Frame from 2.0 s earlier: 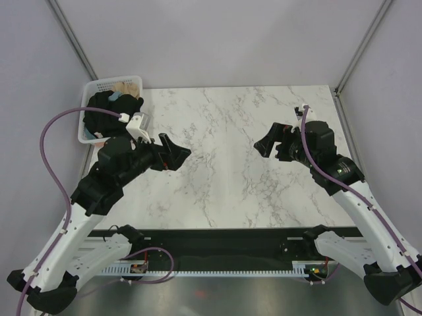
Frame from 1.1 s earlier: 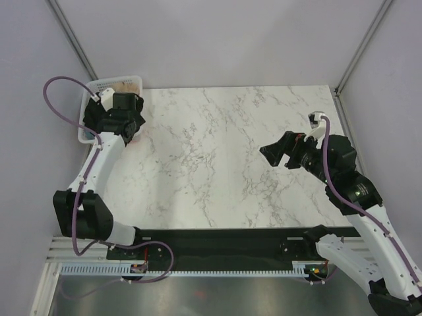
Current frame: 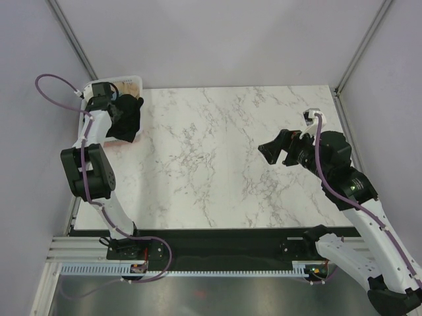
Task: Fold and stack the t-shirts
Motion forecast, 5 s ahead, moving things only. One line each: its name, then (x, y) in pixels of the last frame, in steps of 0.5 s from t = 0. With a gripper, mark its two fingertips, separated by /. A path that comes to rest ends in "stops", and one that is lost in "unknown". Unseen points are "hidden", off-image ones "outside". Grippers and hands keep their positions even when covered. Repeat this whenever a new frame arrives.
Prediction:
black t-shirt: (115, 117) (128, 99) (200, 151) (230, 172) (230, 172) (233, 165) (233, 154) (221, 165) stops
robot's left gripper: (114, 120)/(114, 120) (154, 64)/(154, 64) (205, 168)/(211, 168) (184, 171)/(196, 167) (179, 168)/(193, 162) (190, 147)/(190, 147) (178, 136)/(178, 136) (172, 170)/(184, 166) (204, 169)/(214, 168) (220, 179)/(229, 181) (226, 179)/(226, 179)
robot's right gripper: (260, 146)/(279, 144) (261, 144)/(281, 142) (269, 148)/(291, 151) (266, 163)/(281, 166) (265, 173)/(278, 178) (279, 158)/(279, 158) (303, 114)/(303, 114) (267, 146)/(267, 146) (260, 143)/(260, 143) (268, 150)/(268, 150) (268, 152)/(268, 152)

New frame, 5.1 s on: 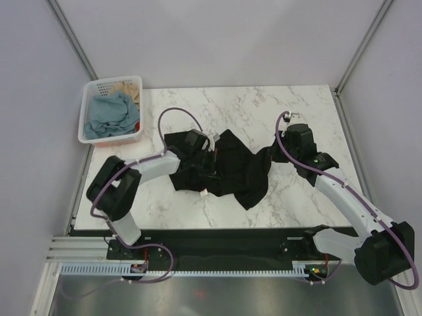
robot's left gripper: (223, 177)/(223, 177) (202, 163)/(202, 163) (163, 187)/(163, 187) (157, 169)/(168, 163) (184, 165)/(194, 160) (184, 171)/(194, 166) (184, 169)/(193, 165) (192, 165)/(200, 162) (221, 174)/(229, 175) (224, 174)/(228, 175) (226, 174)/(227, 174)
robot's right gripper: (268, 151)/(268, 151) (268, 137)/(268, 137) (218, 152)/(225, 151) (255, 160)/(266, 165) (249, 195)/(259, 203) (247, 206)/(256, 216) (256, 206)/(256, 206) (292, 181)/(292, 181) (304, 178)/(304, 178) (302, 175)/(302, 175) (300, 174)/(300, 174)

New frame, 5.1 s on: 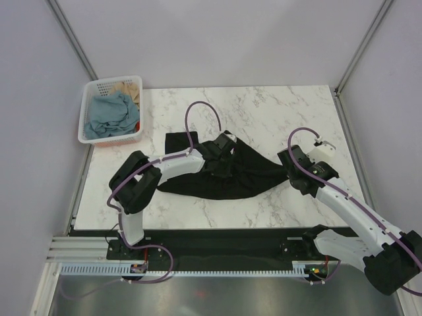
robot's left gripper: (229, 176)/(229, 176) (241, 179)/(241, 179) (227, 177)/(232, 178) (225, 175)/(229, 175) (227, 177)/(227, 177) (236, 175)/(236, 175) (238, 190)/(245, 192) (238, 173)/(242, 176) (244, 177)/(247, 181) (242, 183)/(245, 187) (239, 182)/(243, 187)
robot's right gripper: (300, 174)/(300, 174) (298, 173)/(298, 173) (293, 176)/(293, 176) (292, 175)/(292, 175) (291, 175)/(291, 175) (290, 177)/(290, 177) (291, 177)/(291, 177) (284, 175)/(284, 175) (282, 173)/(282, 173) stops

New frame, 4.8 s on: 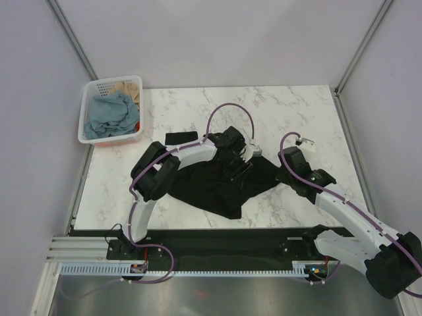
black t-shirt: (218, 174) (218, 173) (218, 173) (218, 173) (218, 174) (218, 176) (219, 176) (220, 169) (229, 157) (251, 151) (251, 161)
robot's left gripper: (240, 183)/(243, 188) (239, 180)/(242, 185) (240, 172)/(244, 177) (236, 177)/(240, 182) (236, 181)/(238, 184) (237, 185)/(239, 189) (237, 188)/(237, 188) (234, 163)/(234, 163) (201, 108)/(201, 108) (105, 93)/(105, 93) (180, 70)/(180, 70)
robot's right gripper: (281, 173)/(281, 173) (281, 174)/(281, 174) (281, 174)/(281, 174) (281, 174)/(281, 174) (280, 174)/(280, 174) (280, 173)/(280, 173) (280, 173)/(280, 173) (296, 165)/(296, 165) (318, 117)/(318, 117) (405, 117)/(405, 117) (342, 85)/(342, 85)

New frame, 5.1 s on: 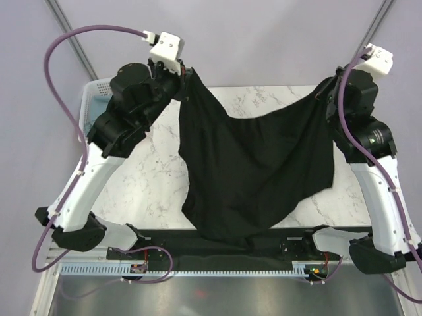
black t-shirt: (249, 166) (230, 105) (234, 139) (238, 172) (238, 176) (238, 154) (239, 151) (240, 153) (241, 157) stops
robot's left gripper: (190, 69)/(190, 69) (154, 57)/(154, 57) (85, 109)/(85, 109) (147, 78)/(147, 78) (188, 100)/(188, 100) (202, 77)/(202, 77) (198, 100)/(198, 100) (193, 103)/(193, 103) (189, 118)/(189, 118) (192, 137)/(192, 137) (192, 150)/(192, 150)
robot's right gripper: (332, 80)/(332, 80) (358, 71)/(358, 71) (407, 113)/(407, 113) (366, 92)/(366, 92) (290, 110)/(290, 110) (285, 95)/(285, 95) (297, 98)/(297, 98) (300, 105)/(300, 105) (300, 117)/(300, 117) (301, 126)/(301, 126) (303, 128)/(303, 128)

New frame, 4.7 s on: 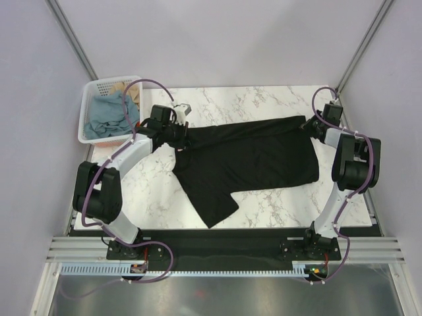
robot's left gripper: (192, 145)/(192, 145) (191, 151)/(191, 151) (193, 157)/(193, 157) (188, 165)/(193, 166) (187, 146)/(193, 147) (181, 142)/(187, 142) (183, 129)/(190, 129) (178, 115)/(187, 114) (191, 178)/(200, 178) (191, 188)/(200, 187) (191, 187)/(200, 186)
robot's right gripper: (302, 127)/(302, 127) (305, 128)/(305, 128) (306, 132)/(306, 132) (308, 136)/(309, 137) (311, 137)/(315, 140) (306, 137)/(309, 140) (311, 140)/(314, 143) (322, 135)/(327, 142) (317, 174)/(319, 177) (318, 182)/(318, 182) (327, 176)/(327, 176)

